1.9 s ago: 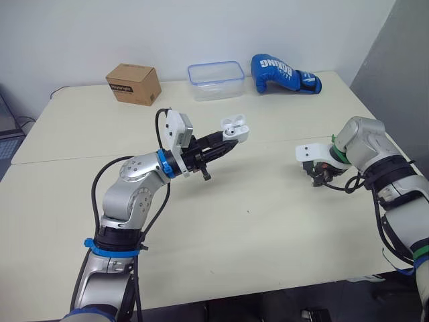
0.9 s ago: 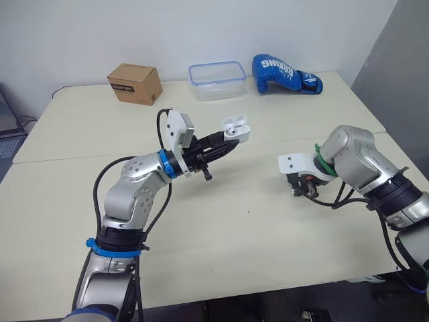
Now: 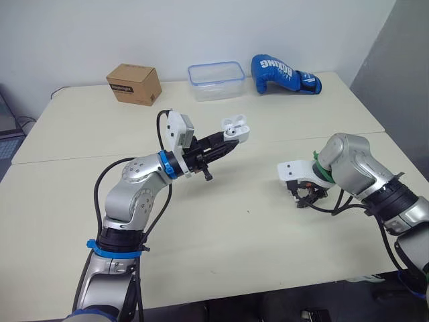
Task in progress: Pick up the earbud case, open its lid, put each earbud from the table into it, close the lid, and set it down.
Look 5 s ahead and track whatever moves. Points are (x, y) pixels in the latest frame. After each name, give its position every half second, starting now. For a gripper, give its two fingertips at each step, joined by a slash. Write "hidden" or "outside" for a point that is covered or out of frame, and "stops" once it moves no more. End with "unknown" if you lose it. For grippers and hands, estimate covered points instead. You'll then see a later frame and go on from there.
white earbud: hidden hidden hidden hidden hidden hidden (263, 101) (251, 112) (247, 115) (242, 118) (241, 120)
right gripper: (302, 184)/(309, 169) (302, 183)/(308, 170) (303, 180)/(307, 172) (300, 177)/(302, 173) (288, 159)/(290, 156) (272, 120)/(275, 116) (256, 104)/(261, 100) (244, 115)/(249, 111) (240, 118)/(245, 114) (236, 120)/(241, 116) (235, 122)/(239, 118)

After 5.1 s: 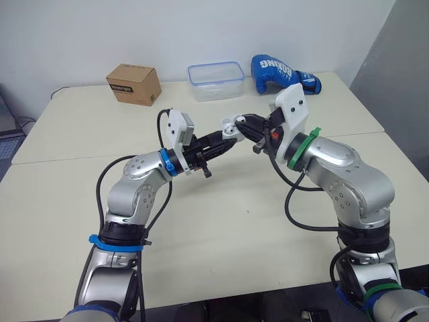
white earbud case: (233, 129) (233, 129) (235, 132) (238, 135) (240, 137) (242, 139) (243, 141) (243, 142) (242, 148) (235, 148) (232, 163)
white earbud: (229, 130) (227, 129) (230, 133) (232, 136) (234, 138) (236, 140) (237, 141) (237, 143) hidden hidden hidden
white earbud: (241, 120) (238, 125) (241, 129) (245, 133) (247, 136) (248, 138) (250, 139) (250, 141) hidden hidden hidden
left gripper: (237, 140)/(232, 131) (235, 138)/(230, 130) (238, 142)/(233, 134) (240, 147)/(236, 137) (242, 149)/(237, 140) (243, 151)/(239, 142) (244, 153)/(240, 143) (245, 155)/(239, 145) (243, 156)/(238, 146) (236, 156)/(232, 146) (234, 169)/(230, 162)
right gripper: (235, 123)/(239, 118) (227, 129)/(251, 109) (242, 125)/(257, 112) (258, 120)/(264, 115) (258, 121)/(260, 118) (249, 124)/(251, 121) (239, 128)/(241, 125) (238, 124)/(239, 122) (243, 130)/(244, 128) (260, 144)/(261, 142) (269, 160)/(270, 157)

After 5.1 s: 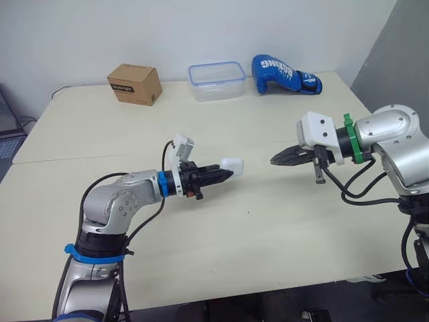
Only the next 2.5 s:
white earbud case: (231, 167) (233, 184) stops
left gripper: (233, 172)/(229, 166) (235, 187)/(231, 183) (236, 188)/(233, 186) (212, 195)/(202, 190) (193, 194)/(179, 185) (187, 187)/(172, 175)
right gripper: (270, 163)/(271, 160) (273, 178)/(273, 175) (272, 182)/(273, 179) stops

